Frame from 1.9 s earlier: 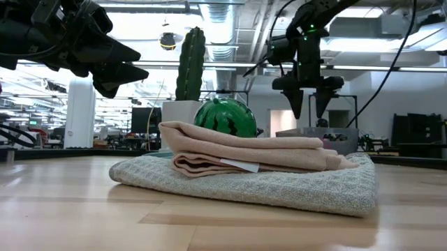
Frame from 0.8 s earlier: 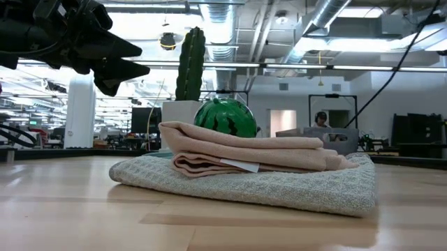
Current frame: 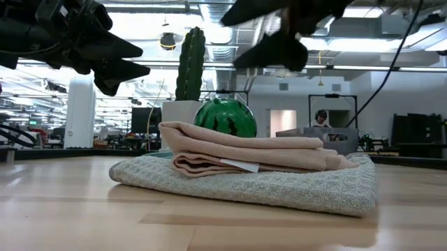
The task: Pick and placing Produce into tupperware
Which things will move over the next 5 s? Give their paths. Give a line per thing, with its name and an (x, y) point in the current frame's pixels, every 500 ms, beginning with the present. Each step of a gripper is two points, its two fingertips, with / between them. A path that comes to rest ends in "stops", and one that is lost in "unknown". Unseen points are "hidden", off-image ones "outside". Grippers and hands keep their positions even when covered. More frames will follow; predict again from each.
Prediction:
robot's right gripper: (225, 25)/(236, 65) (212, 58)/(229, 94) (212, 71)/(232, 105) (200, 33)/(216, 80) (209, 9)/(218, 72) outside/(207, 52) outside/(208, 62) outside/(201, 44) outside/(200, 45) outside/(193, 21) outside/(200, 45)

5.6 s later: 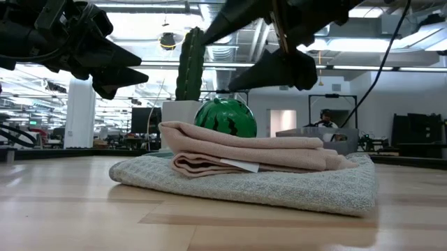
green striped toy watermelon: (225, 127) (225, 127) (226, 127) (229, 126) (231, 123) (220, 106) (221, 72) (254, 46) (286, 60) (305, 87) (311, 118)
robot's right gripper: (202, 43)/(230, 87) (213, 58)/(240, 93) (189, 121)/(223, 134) (181, 133)/(218, 144) (186, 133)/(213, 142) (174, 110)/(202, 120) (182, 87)/(204, 94) (228, 46)/(243, 52) (265, 62)/(279, 62) (290, 99)/(307, 98) (297, 112)/(317, 109)

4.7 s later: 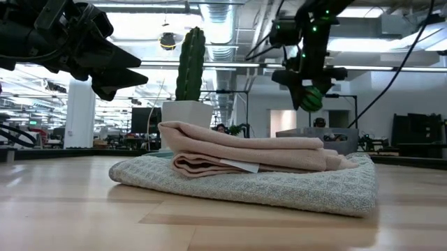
green striped toy watermelon: (311, 99) (311, 130) hidden hidden hidden hidden hidden hidden hidden hidden hidden
small red produce piece: hidden hidden hidden hidden hidden hidden hidden hidden (221, 117) (212, 73) (224, 41)
robot's right gripper: (296, 109)/(313, 107) (290, 110)/(314, 108) (255, 90)/(274, 96) (244, 87)/(260, 100) (229, 124)/(247, 134) (228, 152)/(248, 156) (232, 168)/(247, 169) (220, 146)/(228, 147) (211, 129)/(217, 131) (190, 75)/(195, 80) (218, 35)/(222, 41)

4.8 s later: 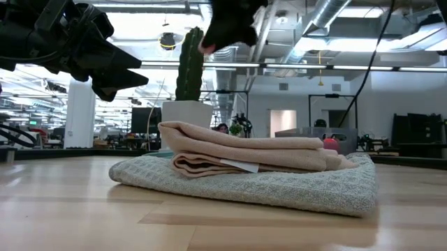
small red produce piece: (207, 47) (253, 41) (301, 74) (319, 109) hidden hidden hidden hidden hidden hidden hidden
robot's left gripper: (148, 80)/(141, 66) (148, 81)/(141, 68) (148, 82)/(141, 68) (148, 81)/(141, 67) (148, 81)/(141, 67) (149, 76)/(142, 62) (149, 75)/(141, 60) (152, 40)/(139, 22) (152, 52)/(144, 39) (133, 46)/(126, 34) (118, 49)/(112, 38)
robot's right gripper: (204, 48)/(208, 54) (246, 37)/(250, 41) (298, 78)/(304, 78) (314, 118)/(321, 116) (297, 120)/(312, 115) (202, 9)/(200, 39) outside/(234, 24) outside/(316, 3) outside/(342, 11) outside/(352, 26) (397, 21)/(356, 49)

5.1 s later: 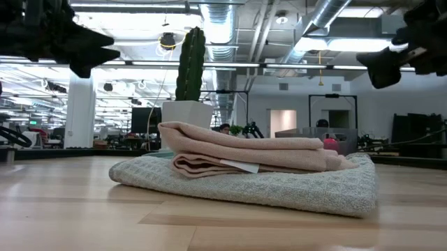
robot's left gripper: (119, 55)/(113, 44) (122, 63)/(116, 55) (122, 68)/(117, 61) (123, 73)/(117, 68) stops
robot's right gripper: (398, 32)/(357, 56) (379, 41)/(351, 58) (360, 63)/(342, 78) stops

